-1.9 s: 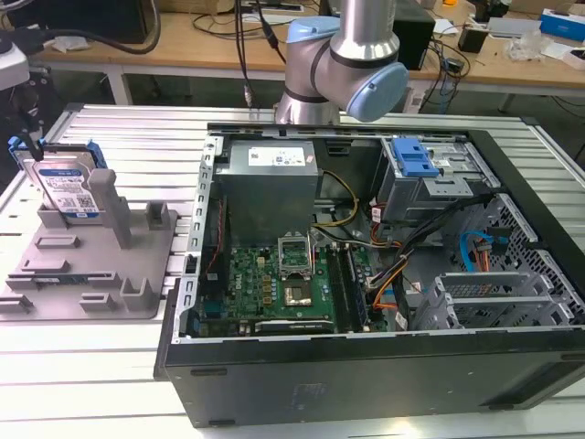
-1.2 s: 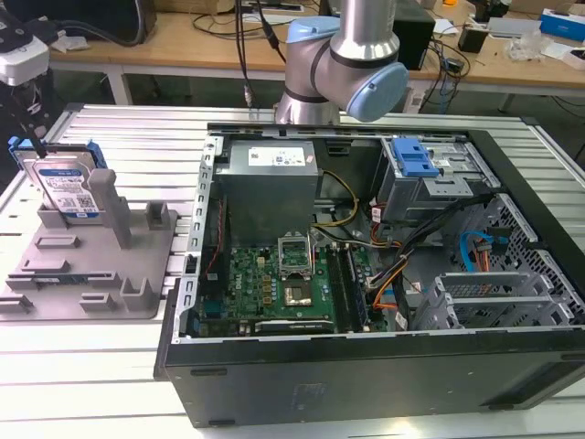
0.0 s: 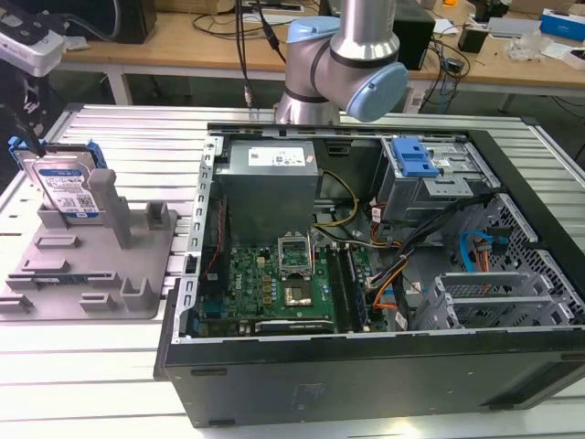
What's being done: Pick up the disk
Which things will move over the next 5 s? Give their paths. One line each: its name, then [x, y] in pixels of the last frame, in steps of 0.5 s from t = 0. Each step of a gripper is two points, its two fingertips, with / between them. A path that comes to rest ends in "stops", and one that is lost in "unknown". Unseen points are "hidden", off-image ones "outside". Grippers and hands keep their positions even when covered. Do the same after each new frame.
black two-finger gripper: [41, 155]/[0, 175] [39, 155]/[2, 177] [38, 155]/[5, 179] [38, 155]/[10, 181] [43, 153]/[17, 178] [49, 150]/[27, 174] [50, 145]/[29, 169] [51, 139]/[31, 164] [51, 136]/[31, 161] [52, 129]/[32, 152] [49, 126]/[31, 148]

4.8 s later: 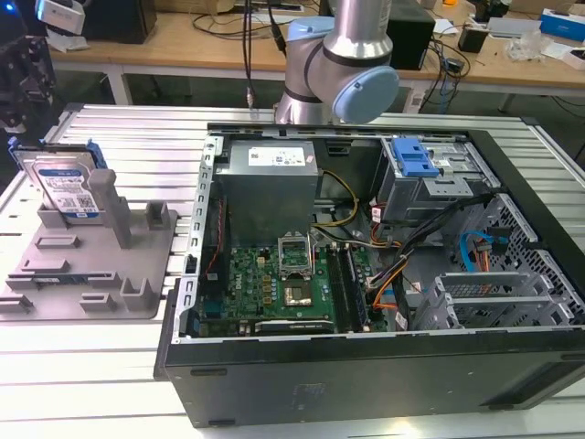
black two-finger gripper: [52, 124]/[33, 146] [45, 128]/[28, 151] [38, 132]/[24, 155] [37, 133]/[24, 156] [37, 134]/[26, 158] [41, 137]/[30, 160] [43, 141]/[32, 164] [46, 145]/[35, 169] [48, 149]/[38, 173] [49, 152]/[40, 175] [49, 155]/[41, 175]

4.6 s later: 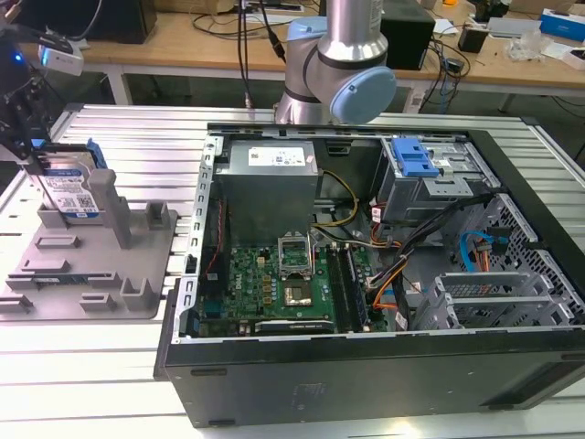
hard disk in blue caddy: [67, 183] [67, 183] [67, 183] [67, 183] [67, 183] [67, 183] [62, 172] [57, 161] [51, 148] [43, 129] [34, 110]
black two-finger gripper: [49, 153]/[40, 176] [49, 155]/[41, 175] [48, 158]/[42, 175] [47, 160]/[42, 175] [47, 161]/[42, 175] [47, 162]/[42, 175] [40, 149]/[35, 162] [34, 137]/[28, 150] [28, 127]/[22, 140] outside outside

